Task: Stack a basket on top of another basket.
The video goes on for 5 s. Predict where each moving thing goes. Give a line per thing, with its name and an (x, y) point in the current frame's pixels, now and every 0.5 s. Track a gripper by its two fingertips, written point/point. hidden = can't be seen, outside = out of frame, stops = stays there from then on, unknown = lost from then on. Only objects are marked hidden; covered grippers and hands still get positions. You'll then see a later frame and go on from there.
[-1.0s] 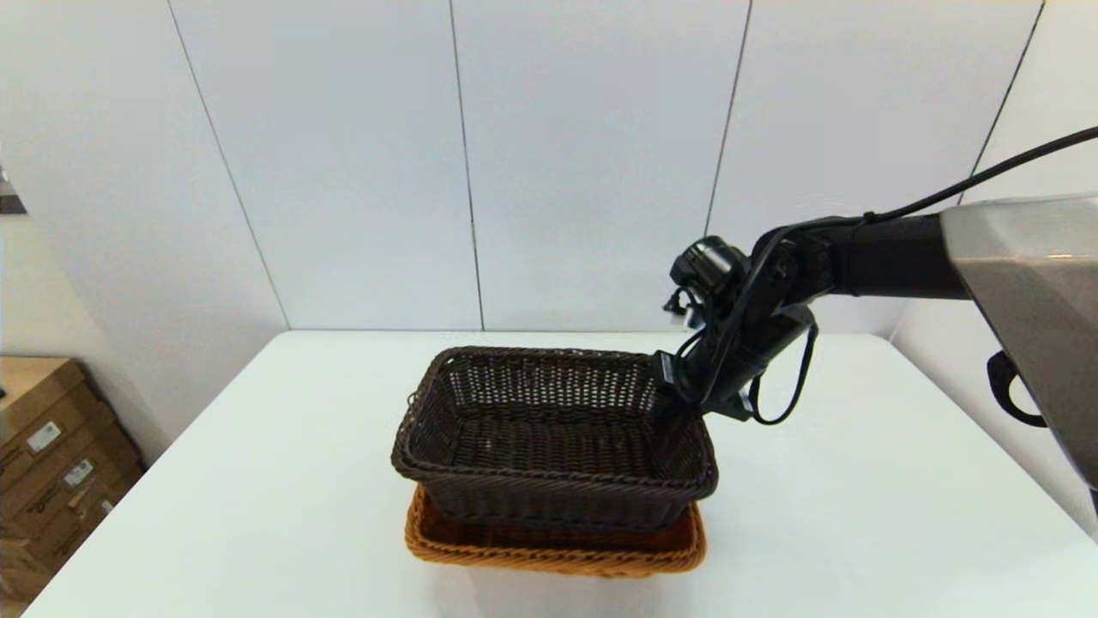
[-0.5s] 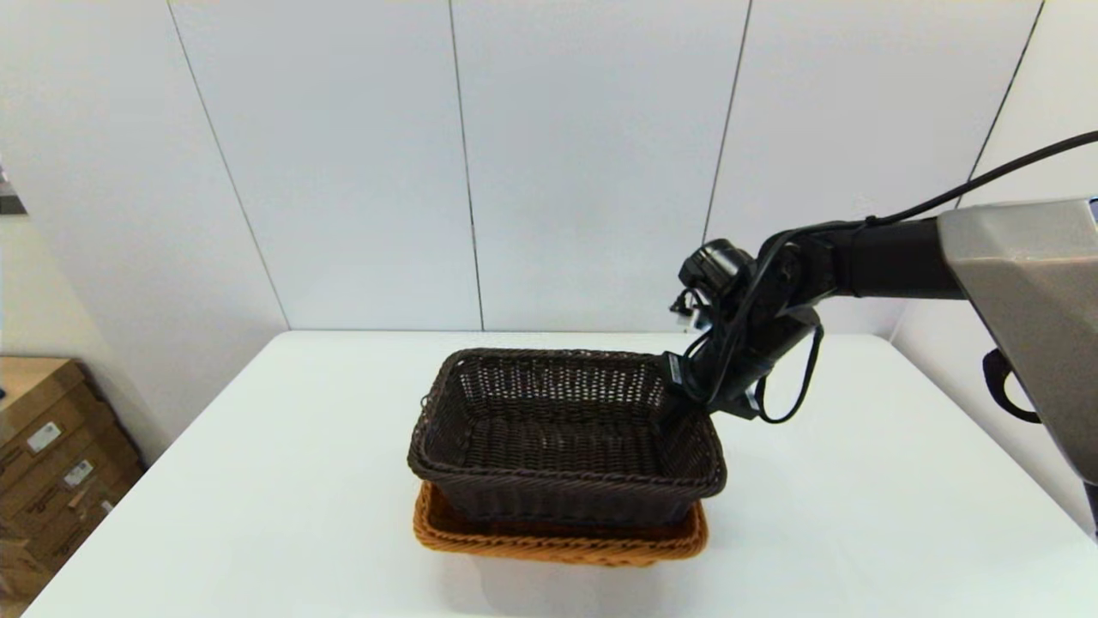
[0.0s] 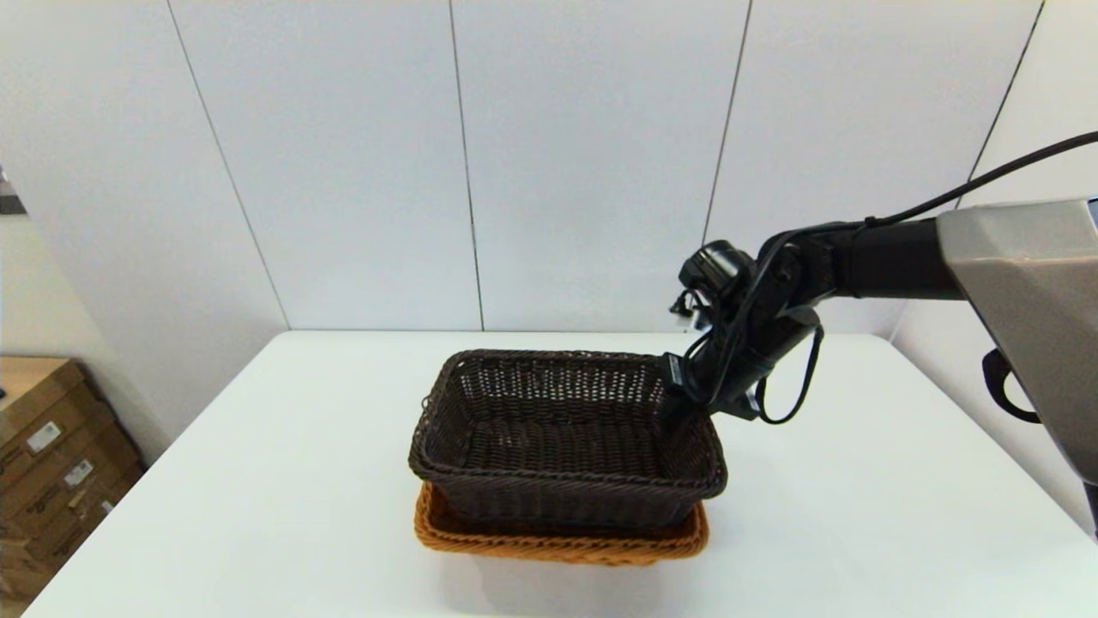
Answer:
robot's right gripper: (663, 431)/(673, 434) (650, 423)/(694, 436) (680, 361)/(739, 382) (850, 440)/(923, 443) outside outside outside outside outside stops

